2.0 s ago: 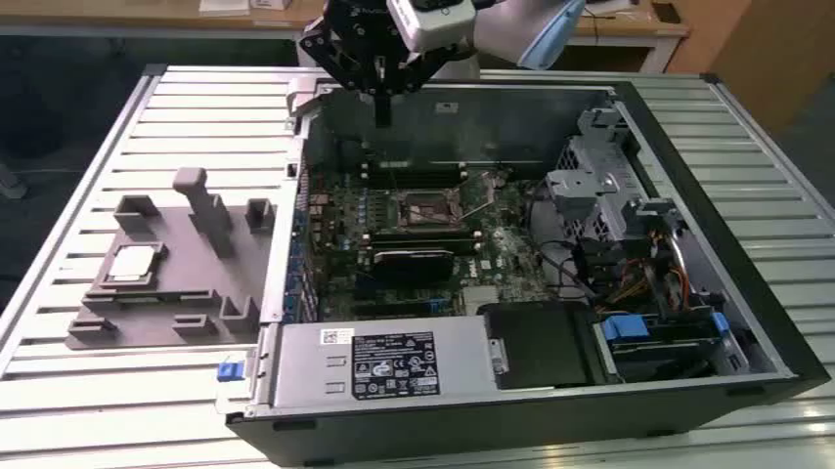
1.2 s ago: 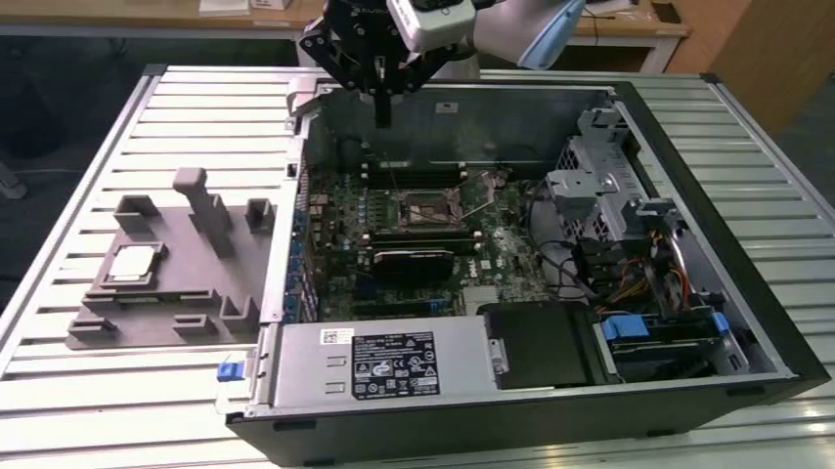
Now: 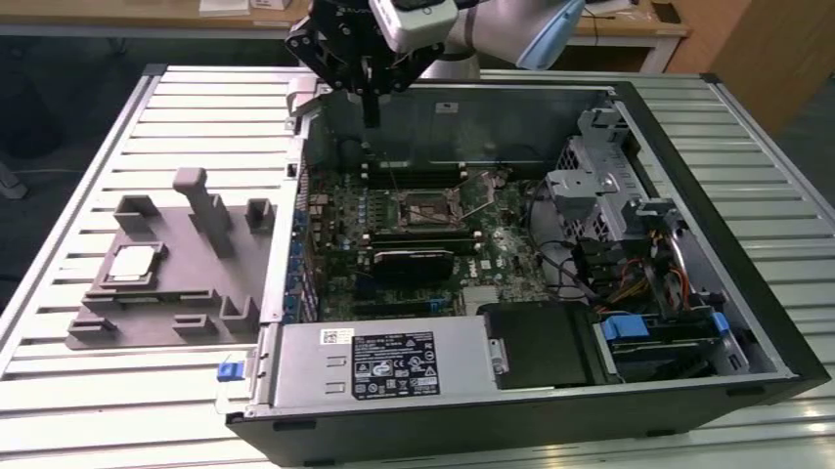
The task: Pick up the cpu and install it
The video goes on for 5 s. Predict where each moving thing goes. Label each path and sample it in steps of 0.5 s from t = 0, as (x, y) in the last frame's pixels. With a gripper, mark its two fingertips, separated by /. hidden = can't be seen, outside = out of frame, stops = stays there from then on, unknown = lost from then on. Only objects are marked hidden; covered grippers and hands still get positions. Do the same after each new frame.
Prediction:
gripper: (376, 129)/(376, 129) (371, 129)/(370, 129) (366, 129)/(365, 129) (361, 130)/(360, 129) (355, 130)/(355, 130) (349, 130)/(348, 130) (342, 130)/(342, 130) (335, 130)/(334, 130) (327, 130)/(326, 130) (319, 130)/(318, 130) (310, 130)/(310, 130)

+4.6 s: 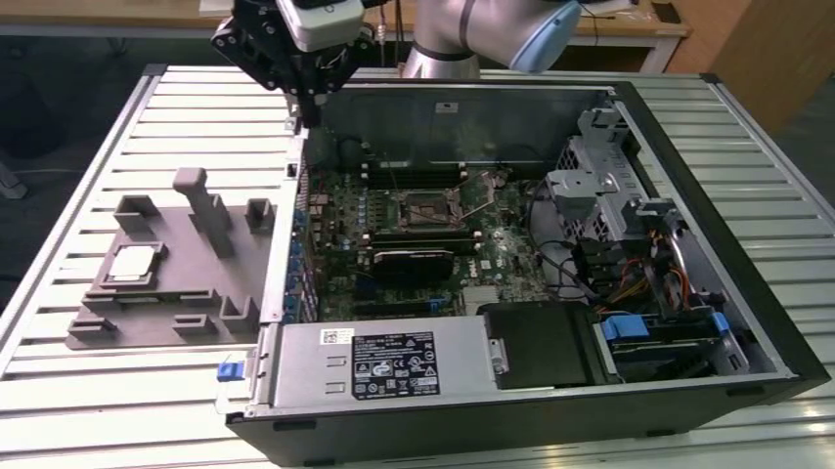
gripper: (317, 130)/(316, 130) (308, 130)/(307, 130) (299, 130)/(298, 130) (290, 130)/(290, 130) (282, 130)/(281, 130) (273, 130)/(272, 130) (264, 130)/(263, 130) (255, 130)/(255, 130) (247, 130)/(246, 130) (238, 130)/(237, 130) (228, 130)/(227, 130)

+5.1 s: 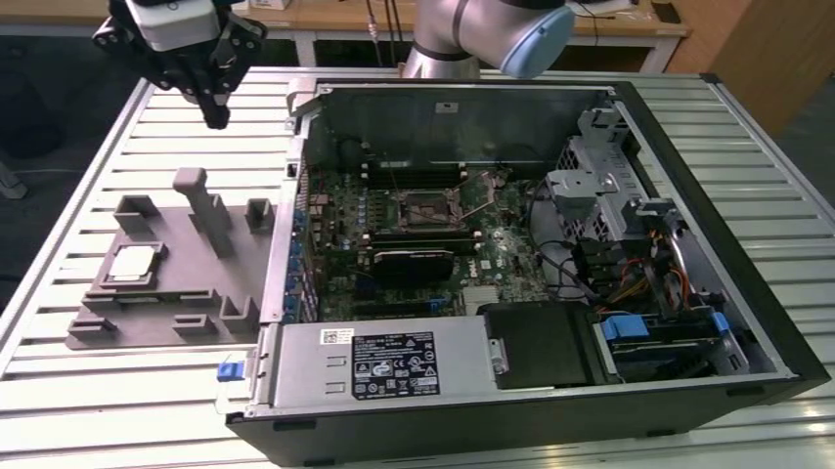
gripper: (226, 130)/(225, 130) (216, 130)/(215, 130) (208, 130)/(208, 130) (201, 130)/(201, 130) (193, 130)/(193, 130) (185, 130)/(184, 130) (176, 130)/(175, 130) (167, 130)/(166, 130) (157, 130)/(156, 130) (148, 130)/(147, 130) (141, 132)/(140, 132)

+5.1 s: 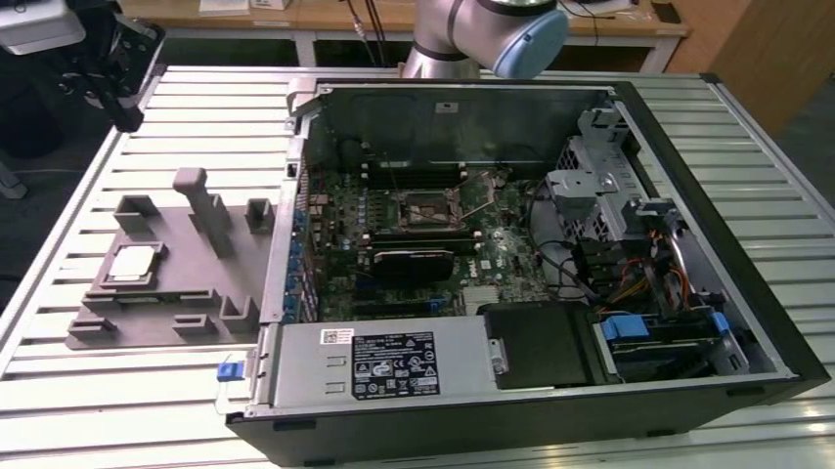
gripper: (140, 133)/(139, 133) (134, 137)/(134, 137) (133, 144)/(133, 144) (135, 151)/(134, 151) (137, 159)/(136, 159) (139, 164)/(138, 164) (141, 169)/(140, 169) (143, 174)/(142, 174) (145, 179)/(144, 179) (146, 183)/(146, 183) (147, 187)/(147, 187)

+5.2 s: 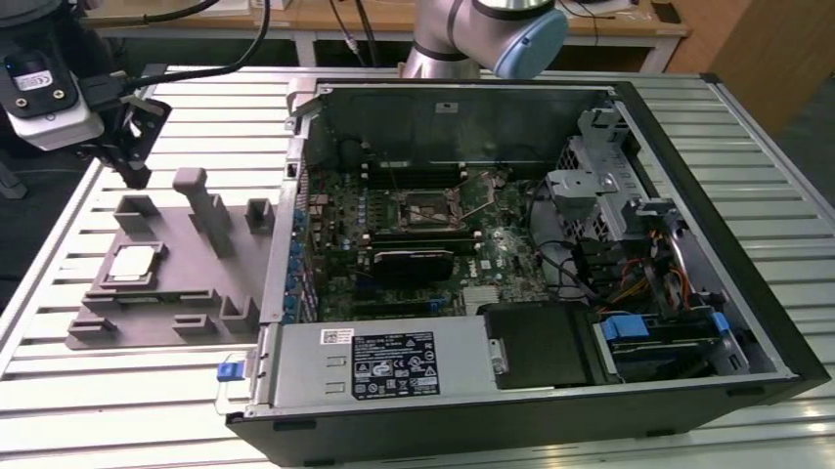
gripper: (148, 188)/(147, 188) (148, 191)/(148, 190) (149, 193)/(148, 193) (150, 197)/(149, 197) (150, 200)/(150, 200) (148, 204)/(148, 204) (146, 206)/(146, 206) stops

